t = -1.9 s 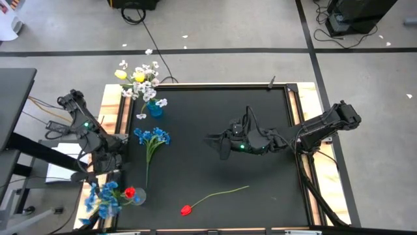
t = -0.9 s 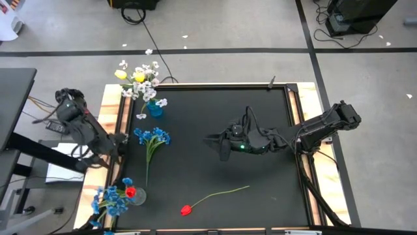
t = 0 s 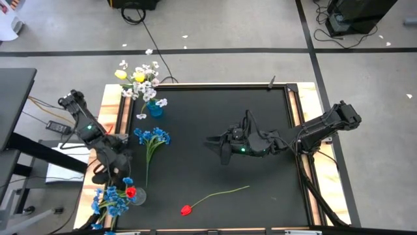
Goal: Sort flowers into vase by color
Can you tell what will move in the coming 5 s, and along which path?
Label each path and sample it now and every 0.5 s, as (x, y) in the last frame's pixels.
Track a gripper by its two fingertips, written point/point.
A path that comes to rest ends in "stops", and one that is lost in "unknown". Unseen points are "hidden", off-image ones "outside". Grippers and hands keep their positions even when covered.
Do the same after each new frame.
clear glass vase: (137, 196) (137, 196) (139, 196) (142, 196) (147, 196) (151, 196) stops
blue flower bunch: (113, 203) (113, 203) (114, 203) (118, 202) (123, 202) (129, 202) stops
red tulip: (131, 193) (131, 193) (132, 194) (136, 197) (142, 196) (147, 196) stops
left gripper: (117, 187)/(134, 179) (121, 192)/(138, 185) (124, 193)/(138, 187) (130, 193)/(139, 189) (134, 192)/(141, 188) (138, 191)/(144, 187) (137, 182)/(147, 175) (144, 163)/(151, 150) (149, 158)/(154, 143) (151, 158)/(155, 145) (153, 152)/(155, 147)
right gripper: (203, 144)/(206, 138) (203, 145)/(206, 139) (203, 146)/(206, 140) (203, 146)/(206, 140) (203, 146)/(205, 139) (202, 145)/(205, 139) (200, 142)/(203, 136) (200, 138)/(202, 133) (204, 138)/(205, 134) (209, 137)/(211, 133) (211, 137)/(212, 132)

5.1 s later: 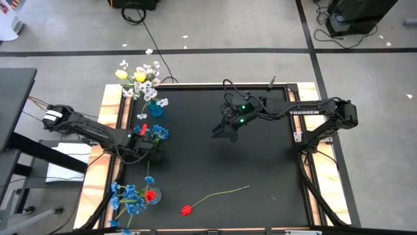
blue flower bunch: (151, 142) (160, 143) (174, 136) (164, 157) (157, 169) (156, 172) (159, 174) (161, 181) (159, 186) stops
left gripper: (154, 151)/(155, 148) (154, 148)/(155, 145) (164, 148)/(166, 145) (151, 167)/(152, 164) (142, 179)/(144, 177) (142, 181)/(144, 178) (143, 184)/(148, 176) (138, 188)/(147, 176) (132, 177)/(141, 165) (131, 151)/(135, 143) (131, 135)/(132, 130)
right gripper: (211, 137)/(212, 132) (212, 144)/(212, 138) (208, 142)/(209, 136) (207, 147)/(209, 140) (207, 151)/(209, 144) (206, 151)/(209, 145) (206, 151)/(209, 145) (206, 151)/(208, 146) (207, 159)/(207, 151) (209, 180)/(205, 171) (212, 196)/(205, 186)

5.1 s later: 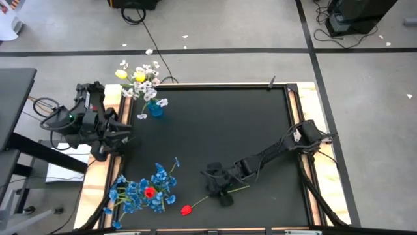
blue flower bunch: (158, 187) (150, 184) (148, 183) stops
red tulip: (207, 199) (207, 199) (201, 182) (191, 152) (174, 125) (158, 130) (158, 128) (158, 124) (158, 125) (148, 137) (125, 164)
left gripper: (131, 133)/(132, 129) (132, 130)/(132, 125) (132, 129)/(133, 124) (134, 128)/(134, 122) (144, 129)/(142, 120) (154, 131)/(147, 120) (155, 128)/(148, 117) (156, 128)/(150, 117) (153, 125)/(150, 119) (143, 134)/(143, 131) (121, 160)/(123, 157)
right gripper: (212, 198)/(206, 187) (209, 199)/(206, 195) (200, 183)/(199, 180) (189, 151)/(189, 149) (173, 126)/(173, 123) (157, 130)/(157, 128) (157, 128)/(157, 125) (156, 124)/(156, 121) (156, 125)/(156, 121) (159, 130)/(159, 125) (169, 139)/(169, 134)

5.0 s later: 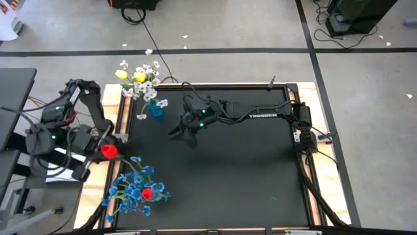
red tulip: (125, 164) (126, 166) (128, 166) (132, 158) (133, 147) (126, 155) (133, 164) (136, 168) (141, 172) (143, 176) (143, 168)
left gripper: (121, 160)/(123, 157) (121, 163)/(123, 160) (124, 163)/(125, 161) (130, 155)/(131, 153) (130, 141)/(130, 138) (124, 150)/(125, 147) (131, 159)/(132, 156) (134, 163)/(135, 160) (138, 169)/(140, 166) (137, 174)/(141, 170) (134, 174)/(145, 161)

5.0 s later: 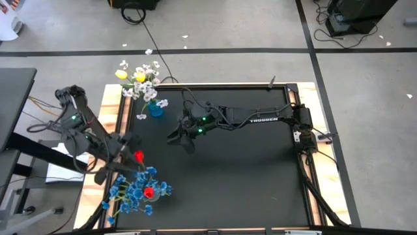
left gripper: (134, 174)/(145, 161) (144, 158)/(151, 148) (153, 142)/(156, 136) (152, 122)/(153, 119) (146, 125)/(146, 123) (147, 129)/(147, 127) (157, 132)/(157, 130) (161, 134)/(161, 133) stops
right gripper: (167, 144)/(167, 138) (179, 133)/(179, 129) (190, 122)/(190, 119) (208, 117)/(214, 113) (231, 119)/(239, 116) (245, 123)/(254, 121) (248, 126)/(256, 123) (247, 125)/(255, 122) (248, 125)/(256, 122) (252, 123)/(259, 120) (257, 122)/(264, 120)

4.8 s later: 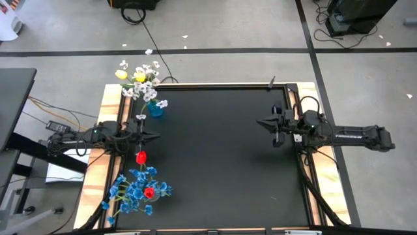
right gripper: (255, 121)/(263, 119) (259, 123)/(266, 121) (265, 120)/(271, 119) (263, 118)/(270, 117) stops

